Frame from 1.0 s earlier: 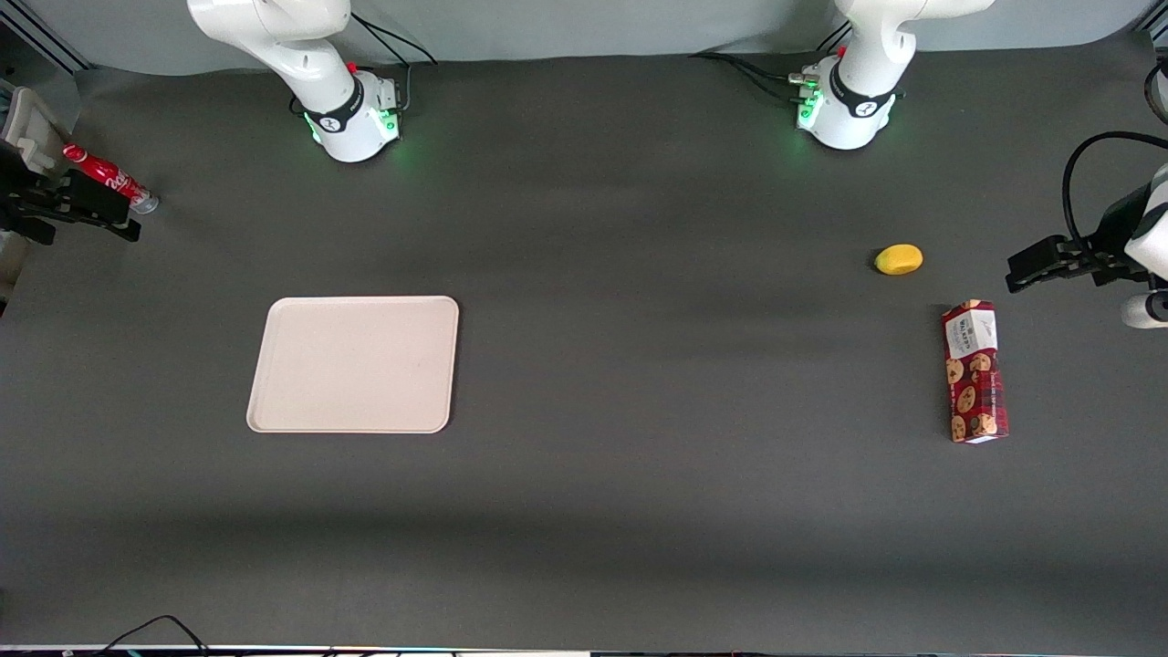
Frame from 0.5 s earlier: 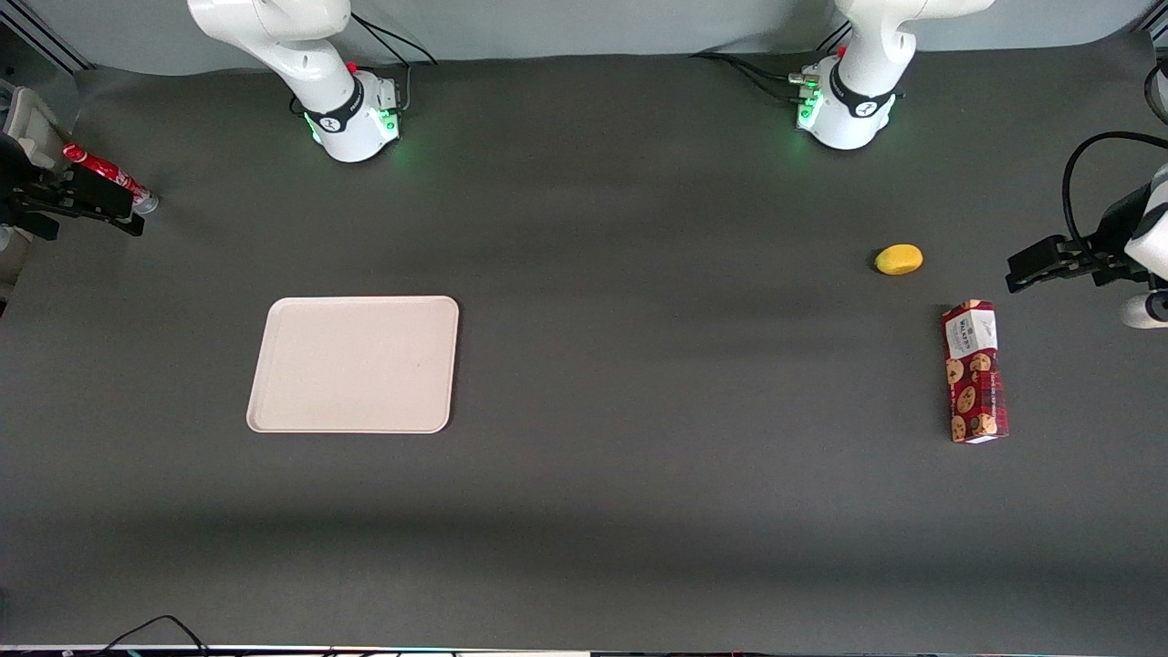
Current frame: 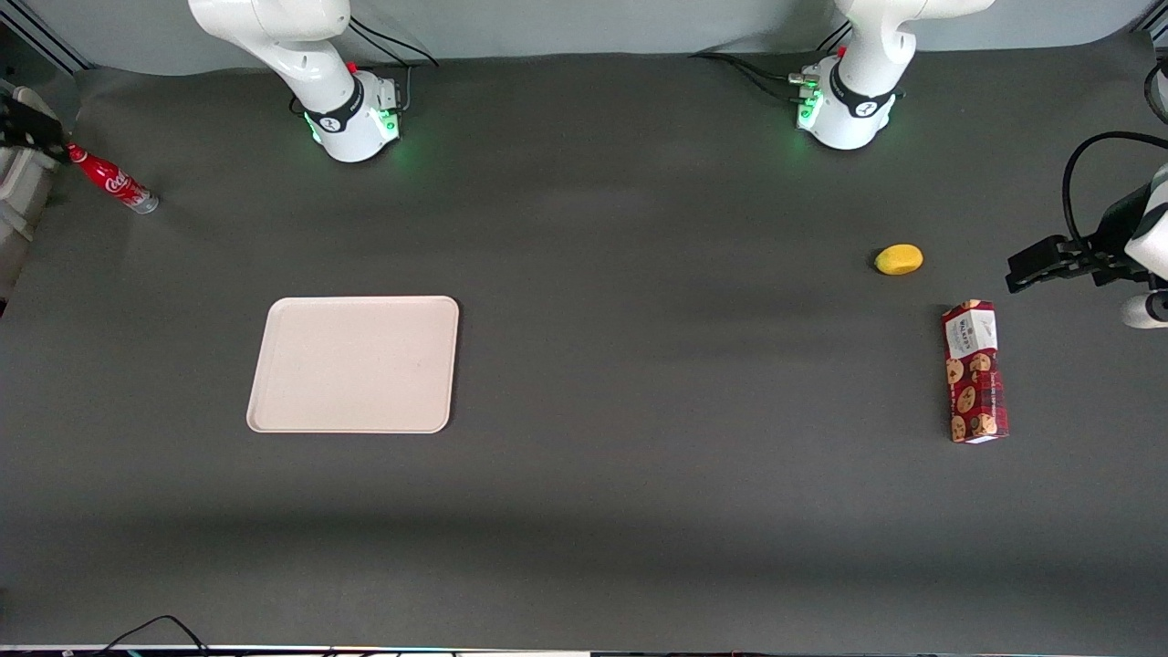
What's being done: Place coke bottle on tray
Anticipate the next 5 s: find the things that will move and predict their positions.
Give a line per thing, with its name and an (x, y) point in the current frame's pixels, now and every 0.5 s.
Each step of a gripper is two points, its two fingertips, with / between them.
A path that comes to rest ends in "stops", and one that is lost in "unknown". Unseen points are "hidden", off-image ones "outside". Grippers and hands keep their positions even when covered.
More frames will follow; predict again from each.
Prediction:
red coke bottle: (113, 181) (113, 181) (113, 181) (113, 181) (113, 181) (113, 181) (113, 181) (113, 181) (113, 181) (117, 181) (78, 176)
gripper: outside/(61, 150) outside/(31, 106) (16, 149)/(66, 133) (39, 156)/(85, 141) (50, 154)/(93, 139) (56, 163)/(96, 148) (64, 162)/(98, 149) (74, 162)/(95, 153) (77, 161)/(93, 155) (78, 161)/(93, 155) (35, 156)/(52, 148)

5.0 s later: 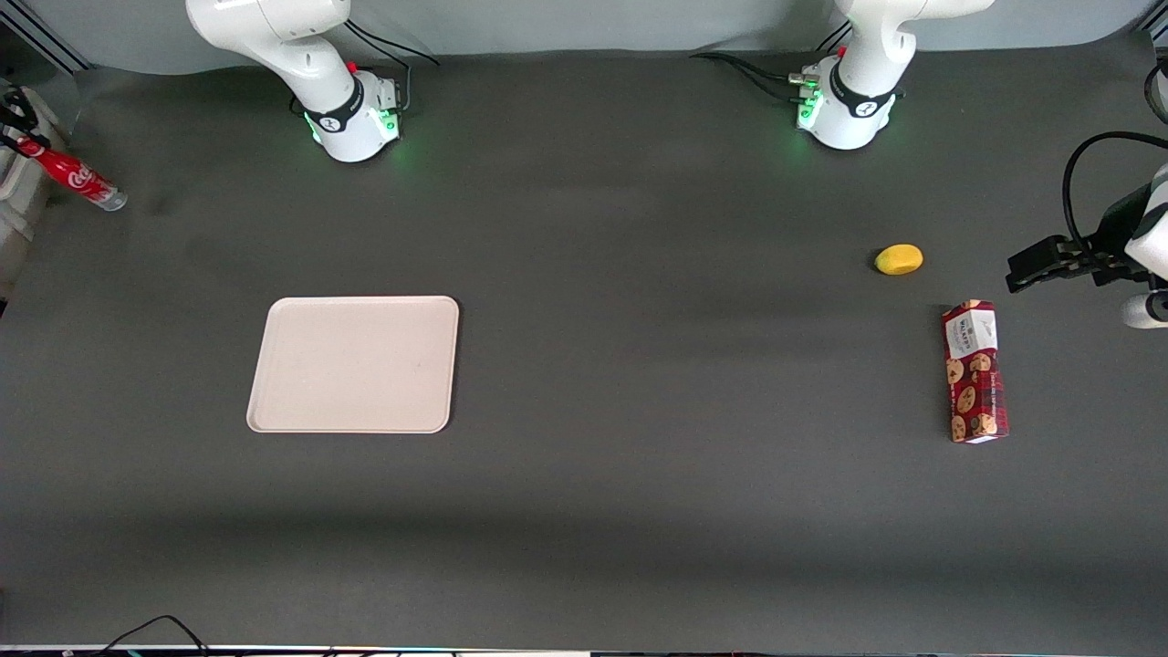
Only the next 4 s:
red coke bottle: (75, 175) (58, 164) (59, 153) (189, 273) (244, 351) (266, 359) stops
gripper: (30, 156)/(47, 147) outside outside/(7, 98) (149, 269)/(169, 254) (204, 350)/(222, 339) (232, 358)/(249, 349) (228, 364)/(262, 346) (179, 348)/(236, 330) (105, 266)/(177, 251)

